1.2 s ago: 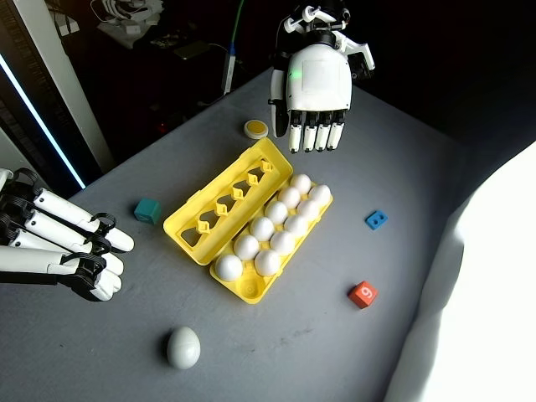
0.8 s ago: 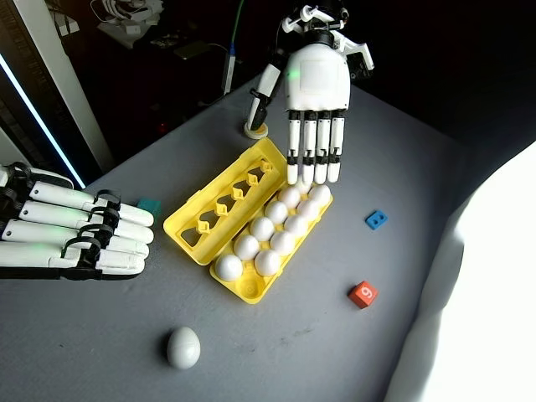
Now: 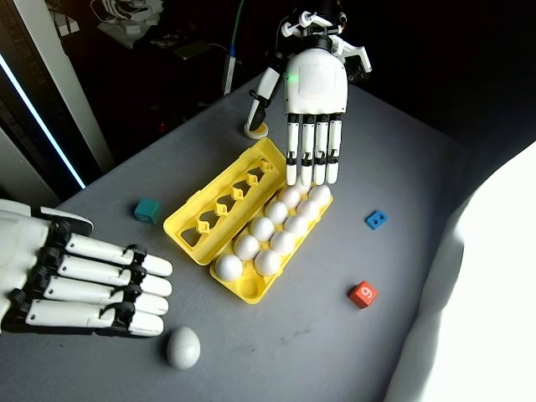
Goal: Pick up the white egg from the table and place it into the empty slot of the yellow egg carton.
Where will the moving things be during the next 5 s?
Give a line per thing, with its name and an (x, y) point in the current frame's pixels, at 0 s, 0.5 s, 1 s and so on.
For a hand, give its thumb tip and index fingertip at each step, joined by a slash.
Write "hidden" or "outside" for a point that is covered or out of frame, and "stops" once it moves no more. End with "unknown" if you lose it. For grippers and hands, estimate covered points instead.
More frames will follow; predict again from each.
left robot hand: (90, 227)/(171, 270) (127, 263)/(213, 299) (160, 318)/(223, 332) (169, 336)/(223, 342) (170, 339)/(214, 344) (171, 343)/(206, 345) (172, 343)/(198, 345) (172, 343)/(198, 344) (182, 332)/(211, 333) (212, 302)/(241, 303) (228, 289)/(256, 290)
right robot hand: (251, 130)/(291, 184) (251, 129)/(291, 184) (256, 128)/(298, 182) stops

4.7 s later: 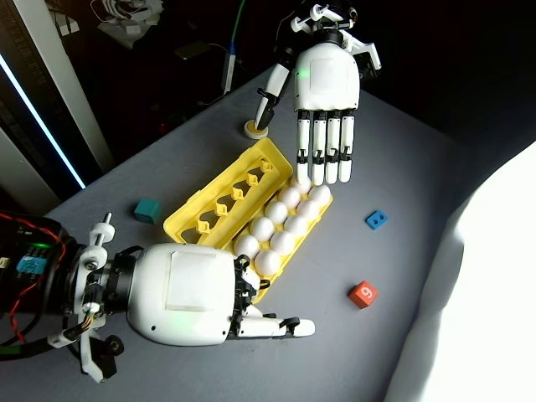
left robot hand: (224, 287)/(251, 288) (231, 291)/(258, 291) (238, 294)/(266, 295) (243, 295)/(272, 295) (244, 285)/(273, 283) (244, 280)/(274, 278) (238, 279)/(280, 279) (219, 279)/(276, 288) (191, 280)/(264, 303) (134, 259)/(200, 297) (87, 242)/(117, 282)
right robot hand: (259, 130)/(302, 183) (259, 130)/(302, 183) (259, 131)/(302, 184) (259, 131)/(301, 185) (259, 131)/(301, 185) (259, 131)/(301, 185) (259, 131)/(301, 185) (259, 131)/(302, 185) (259, 131)/(302, 184) (259, 131)/(302, 184) (269, 134)/(301, 163)

